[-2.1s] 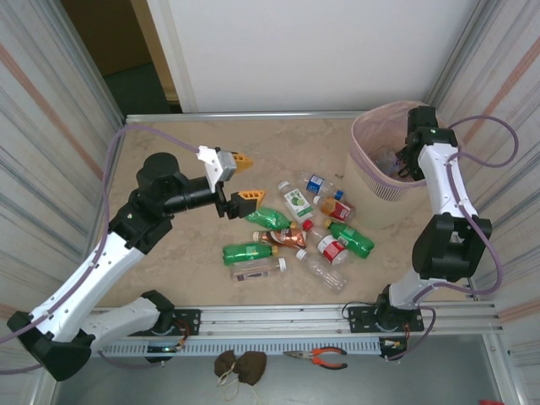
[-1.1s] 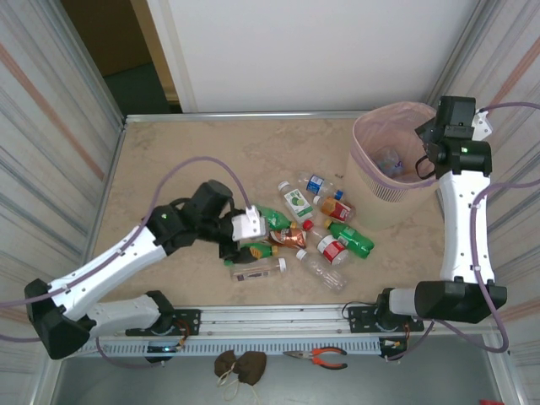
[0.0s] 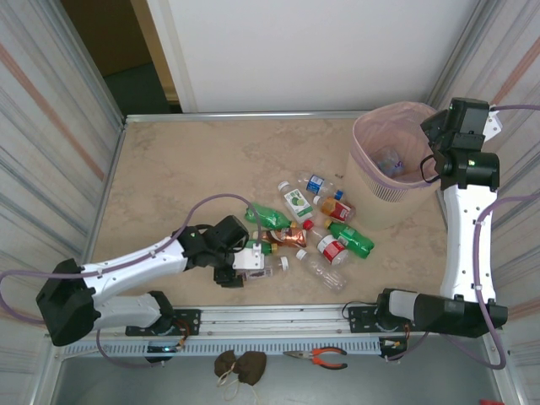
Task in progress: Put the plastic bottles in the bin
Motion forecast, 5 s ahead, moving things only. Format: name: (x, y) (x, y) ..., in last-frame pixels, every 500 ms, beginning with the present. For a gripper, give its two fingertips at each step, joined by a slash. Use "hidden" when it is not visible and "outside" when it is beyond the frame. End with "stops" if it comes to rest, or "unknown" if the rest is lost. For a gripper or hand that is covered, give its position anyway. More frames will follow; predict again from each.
clear bottle with grape label: (259, 267) (260, 269) (261, 268) (269, 238) (277, 208) (281, 186) (279, 183) (278, 182) (288, 167) (323, 135) (354, 114)
robot's left gripper: (243, 257)/(242, 280) (245, 259)/(245, 282) (246, 267)/(246, 282) (251, 259)/(251, 272) (263, 214)/(266, 227) (272, 192)/(275, 207) (272, 189)/(273, 206) (271, 190)/(271, 207) (265, 181)/(269, 210) (248, 181)/(258, 207) (243, 182)/(256, 205)
robot's right gripper: (438, 124)/(452, 146) (437, 124)/(451, 145) (435, 130)/(448, 151) (422, 124)/(439, 142) (380, 124)/(398, 128) (325, 173)/(337, 144) (294, 200)/(296, 169) (283, 195)/(284, 179) (287, 184)/(290, 171) (328, 143)/(336, 134) (347, 131)/(355, 124)

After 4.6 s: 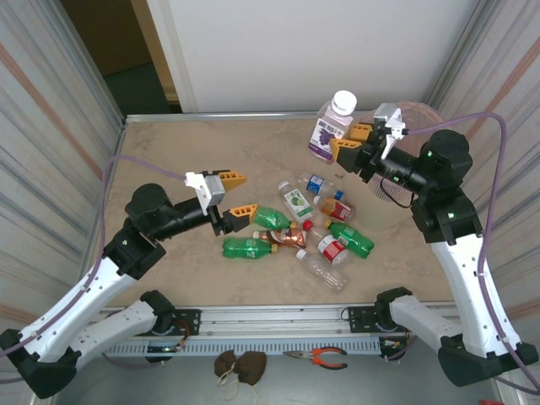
clear bottle with grape label: (332, 127) (360, 111) (379, 111) (384, 134) (384, 144) (384, 153) (384, 160) (384, 160) hidden hidden hidden
robot's left gripper: (247, 181)/(258, 206) (243, 183)/(256, 206) (241, 185)/(254, 207) (241, 186)/(255, 206) (242, 192)/(255, 212) (242, 196)/(255, 217) (244, 208)/(253, 230) (239, 226)/(242, 250) (240, 235)/(240, 258) (239, 242)/(238, 262) (240, 244)/(239, 260)
robot's right gripper: (333, 139)/(341, 131) (354, 125)/(362, 119) (385, 114)/(395, 111) (383, 145)/(391, 144) (367, 168)/(374, 167) (359, 172)/(371, 172) (361, 162)/(378, 160) (370, 154)/(391, 149) (375, 152)/(400, 145) (377, 151)/(404, 142) (380, 146)/(408, 136)

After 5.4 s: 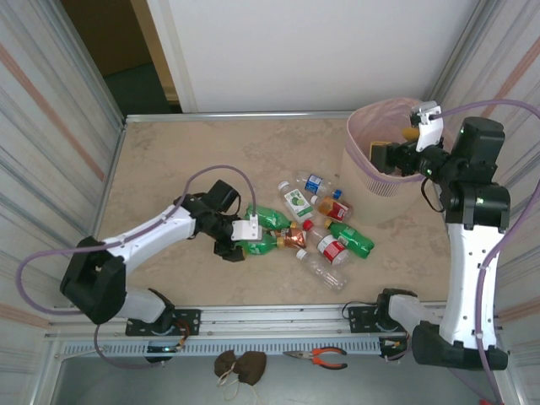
green bottle with yellow cap: (255, 244) (264, 216) (265, 197) (273, 208) (278, 204) (278, 204) (284, 192) (331, 138) (386, 109) (395, 133) (404, 157)
robot's left gripper: (246, 239)/(245, 255) (257, 211)/(259, 231) (267, 194)/(267, 216) (282, 202)/(276, 227) (286, 202)/(280, 227) (286, 202)/(279, 227) (272, 185)/(270, 221) (238, 167)/(252, 194) (203, 165)/(222, 184) (205, 176)/(222, 194) (206, 177)/(222, 195)
robot's right gripper: (374, 144)/(402, 132) (347, 154)/(367, 134) (316, 194)/(323, 154) (288, 225)/(282, 178) (278, 225)/(271, 190) (277, 220)/(271, 192) (278, 208)/(277, 180) (325, 137)/(341, 118) (379, 110)/(401, 101) (397, 135)/(416, 127) (396, 163)/(414, 156)

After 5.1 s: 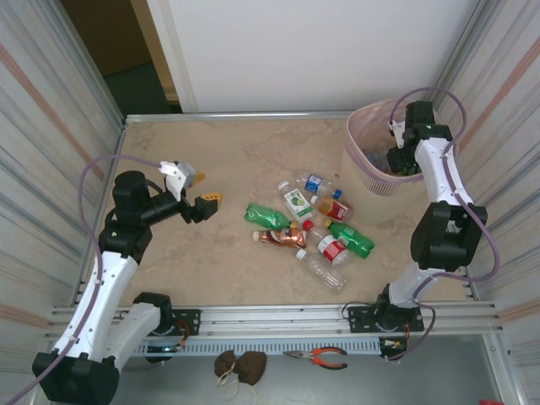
robot's right gripper: (398, 165)/(415, 158) (390, 171)/(412, 164) (392, 155)/(418, 147) (382, 146)/(409, 136) (335, 169)/(355, 156) (303, 213)/(321, 203) (291, 251)/(305, 240) (291, 261)/(302, 251) (297, 264)/(307, 254) (298, 262)/(306, 254) (302, 259)/(308, 252)

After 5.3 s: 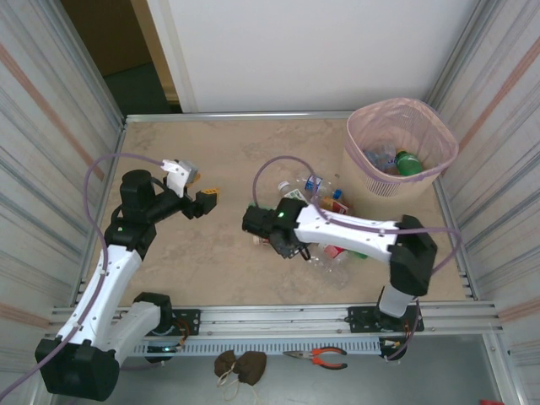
clear unlabeled bottle: (325, 265) (323, 224) (354, 162) (388, 116) (383, 127) (369, 140) (367, 142) (368, 143) stops
robot's left gripper: (201, 176)/(218, 191) (201, 176)/(218, 190) (201, 176)/(218, 190) (201, 176)/(218, 190) (200, 176)/(218, 191) (200, 176)/(218, 191) (201, 178)/(218, 192) (201, 178)/(218, 192) (204, 180)/(221, 194) (233, 186)/(245, 202) (259, 202)/(265, 221)
robot's right gripper: (294, 244)/(301, 239) (311, 191)/(319, 190) (364, 116)/(371, 119) (424, 81)/(427, 87) (405, 98)/(409, 103) (369, 116)/(375, 119) (358, 116)/(365, 118) (368, 120)/(385, 125) (385, 115)/(402, 120) (367, 121)/(376, 125) (361, 132)/(368, 135)

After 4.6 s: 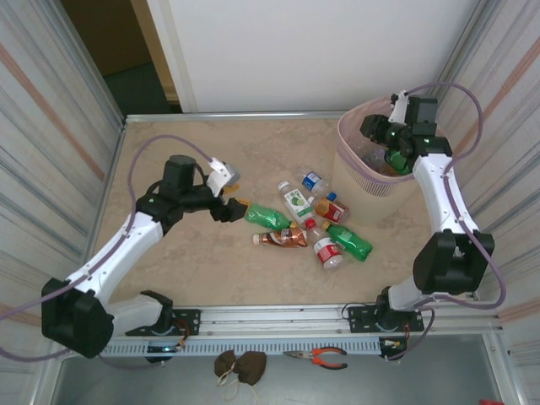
brown label bottle: (282, 238) (282, 238) (282, 238) (282, 239) (284, 235) (288, 218) (290, 199) (285, 174) (283, 172) (283, 170) (297, 155)
robot's left gripper: (239, 188)/(250, 205) (262, 207)/(268, 226) (256, 224)/(260, 244) (256, 228)/(258, 248) (260, 238)/(259, 251) (260, 236)/(260, 246) (264, 205)/(267, 215) (275, 191)/(276, 202) (278, 193)/(278, 205) (278, 193)/(278, 205) (266, 181)/(269, 208)
robot's right gripper: (364, 124)/(372, 128) (364, 133)/(370, 136) (375, 120)/(384, 125) (388, 109)/(399, 113) (391, 111)/(401, 115) (394, 113)/(405, 117) (364, 128)/(380, 125) (318, 174)/(330, 139) (283, 186)/(287, 153) (280, 177)/(283, 155) (294, 157)/(302, 137)

